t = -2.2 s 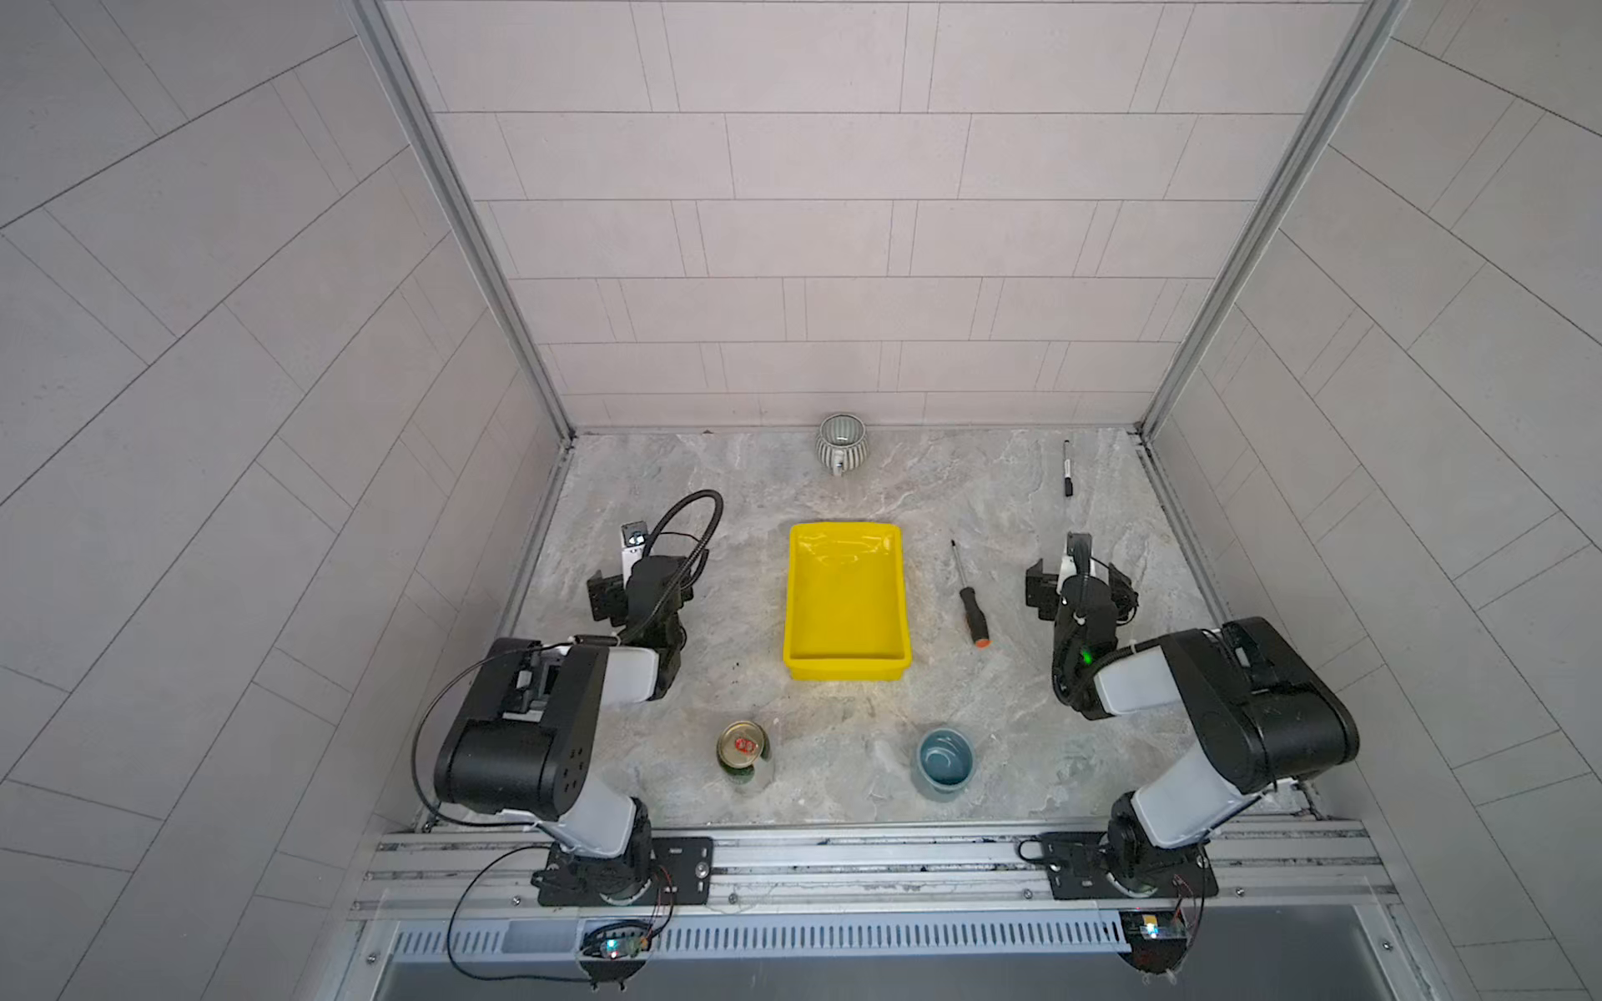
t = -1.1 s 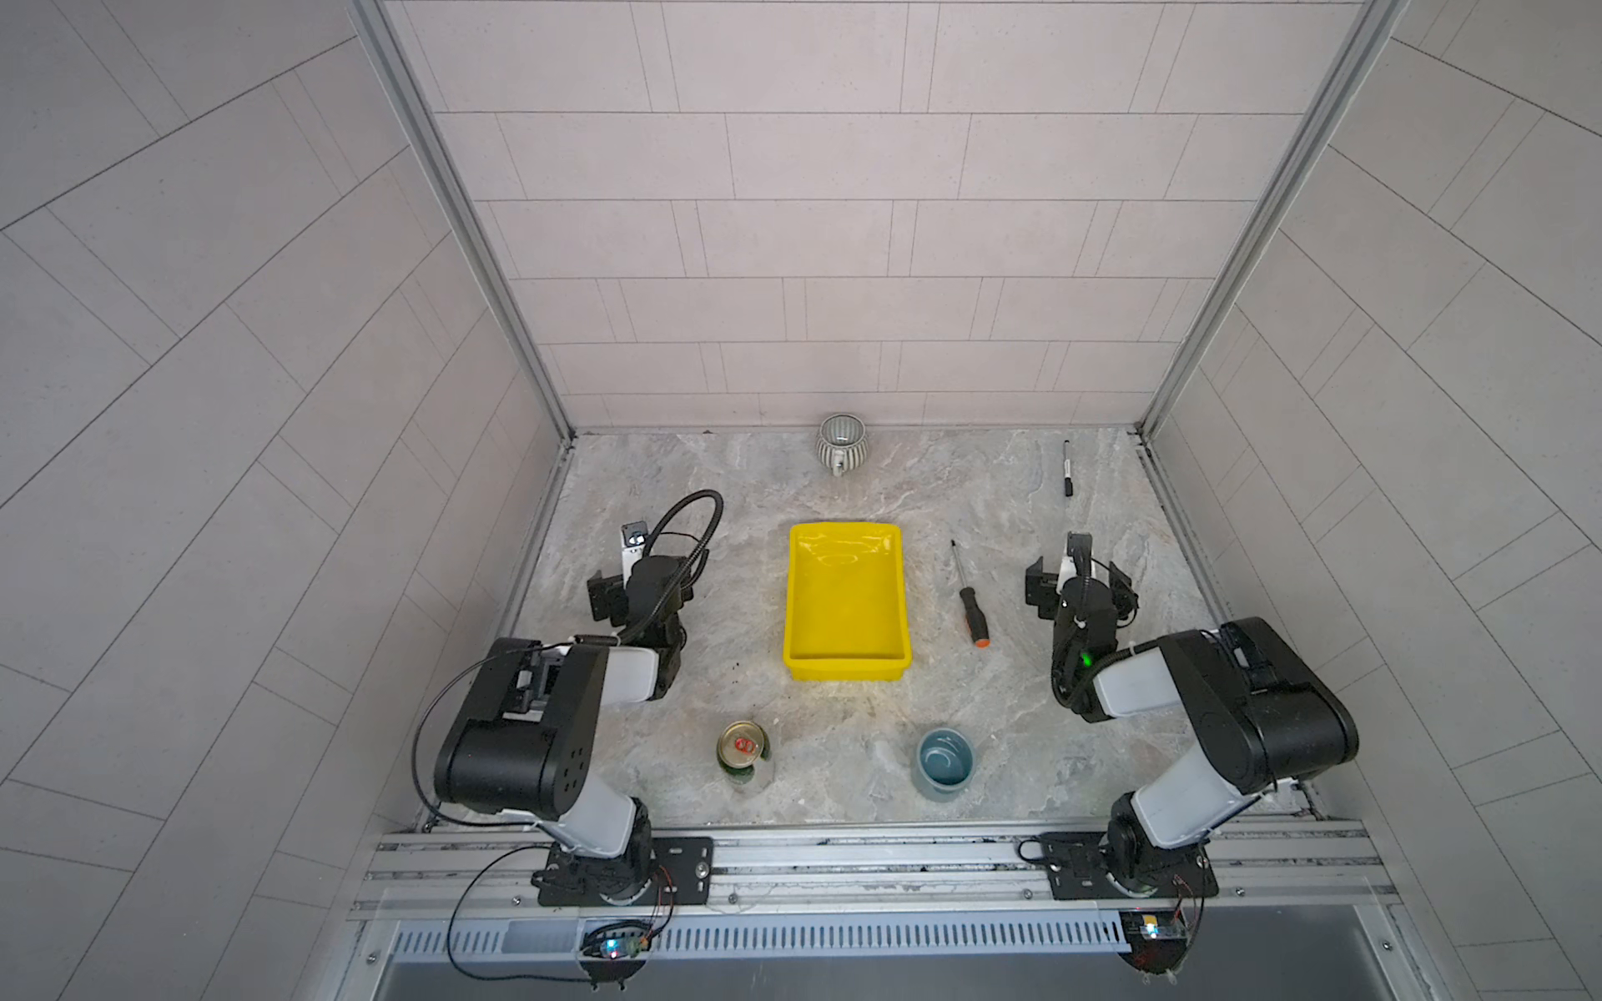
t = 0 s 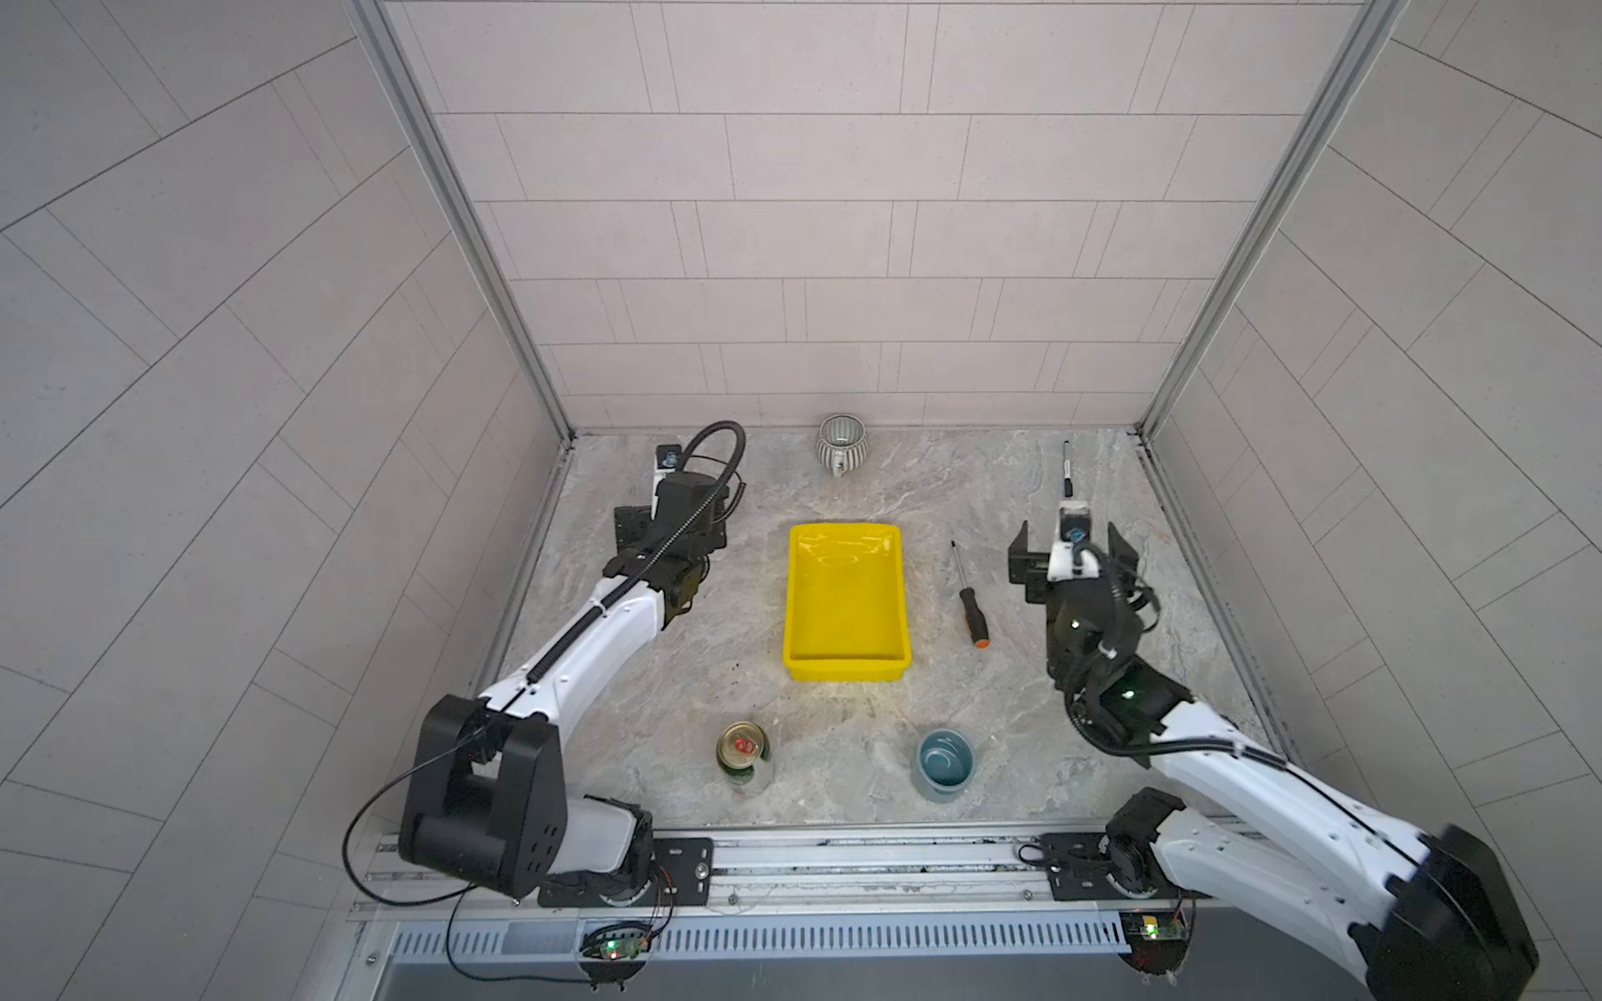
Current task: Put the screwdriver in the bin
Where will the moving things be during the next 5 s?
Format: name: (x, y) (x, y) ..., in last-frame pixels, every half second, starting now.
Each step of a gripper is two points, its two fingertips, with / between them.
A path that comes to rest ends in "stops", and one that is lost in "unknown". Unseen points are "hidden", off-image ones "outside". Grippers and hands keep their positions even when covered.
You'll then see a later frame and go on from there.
screwdriver with black and orange handle: (969, 601) (969, 601) (969, 601) (969, 601) (969, 601) (969, 601) (974, 602) (943, 577) (844, 574) hidden hidden
left gripper: (626, 511)/(716, 500) (578, 628)/(691, 601) (573, 663)/(677, 625) (553, 701)/(653, 638) (558, 695)/(661, 638) (564, 690)/(664, 632) (590, 671)/(692, 634) (613, 640)/(712, 614) stops
right gripper: (1024, 523)/(1114, 523) (1066, 631)/(1166, 641) (1050, 608)/(1140, 619) (1029, 581)/(1104, 591) (964, 609)/(1013, 608) (964, 616)/(997, 614) (970, 622)/(989, 619) (940, 605)/(958, 602) (840, 600)/(857, 600) (819, 616)/(836, 616) (813, 631)/(832, 631)

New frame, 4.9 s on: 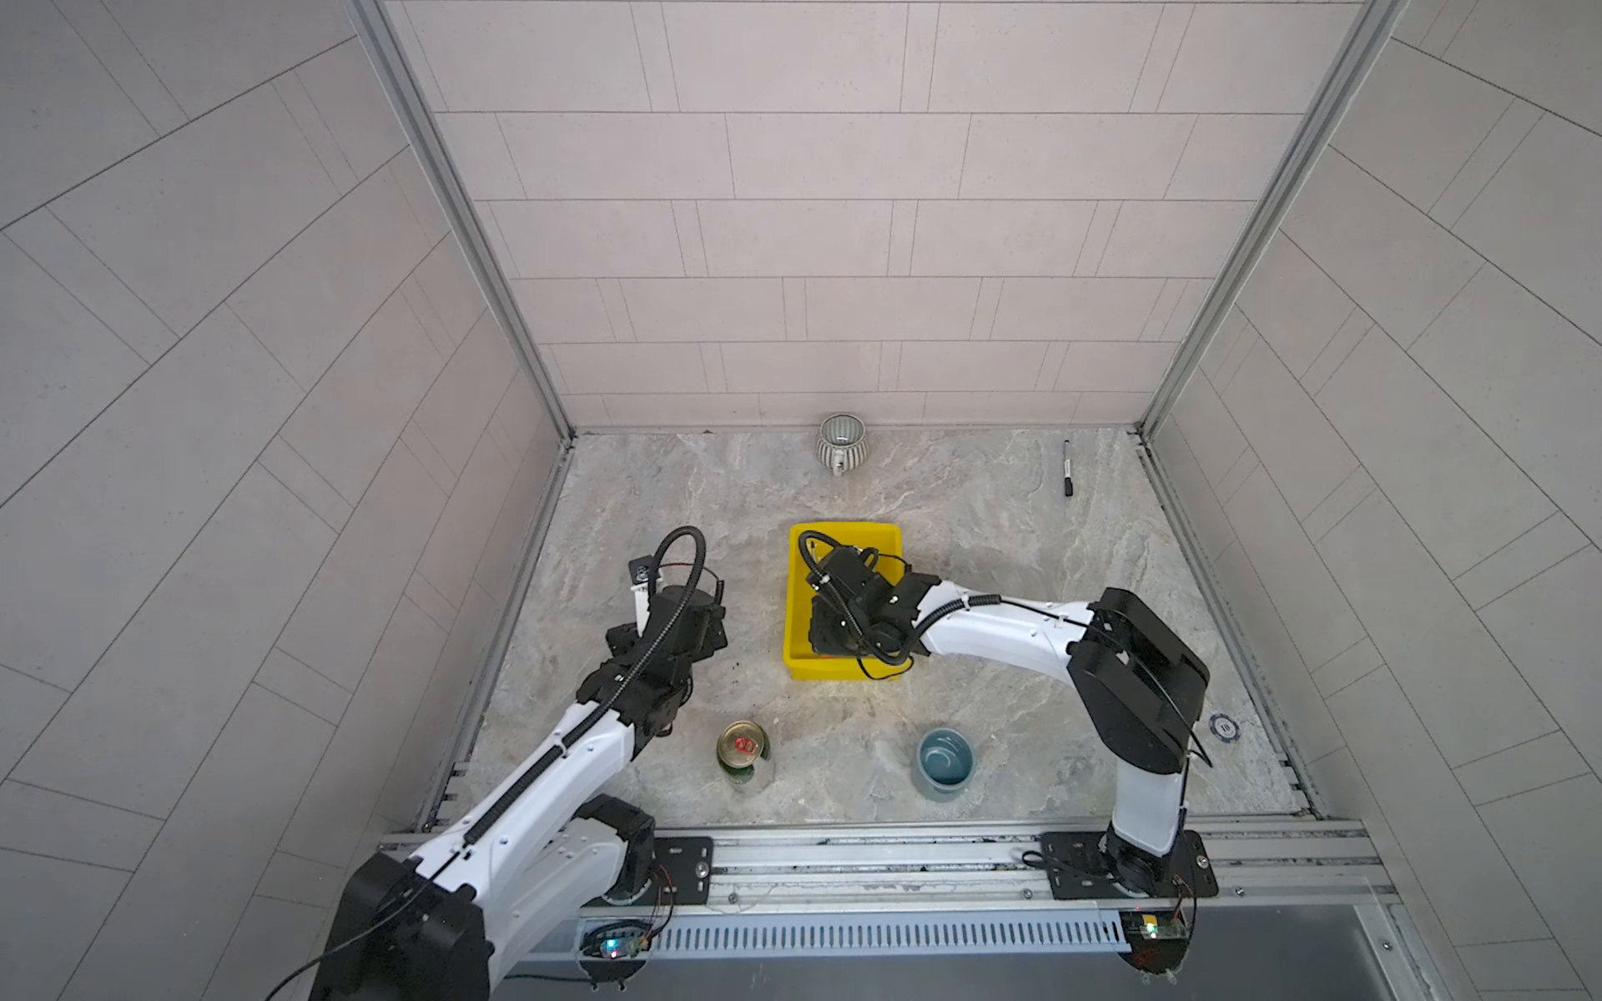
left gripper: (618, 631)/(718, 606) (618, 631)/(718, 606) (618, 631)/(718, 606) (618, 631)/(718, 606) (618, 631)/(718, 606) (618, 631)/(718, 606) (618, 631)/(718, 606) (619, 631)/(719, 605) (624, 613)/(724, 591) (627, 577)/(725, 566) (617, 573)/(707, 566)
right gripper: (813, 631)/(831, 631) (816, 621)/(843, 621) (818, 608)/(856, 608) (974, 600)/(1038, 604) (1073, 555)/(1162, 567) (1049, 568)/(1134, 577) (1041, 556)/(1123, 564) stops

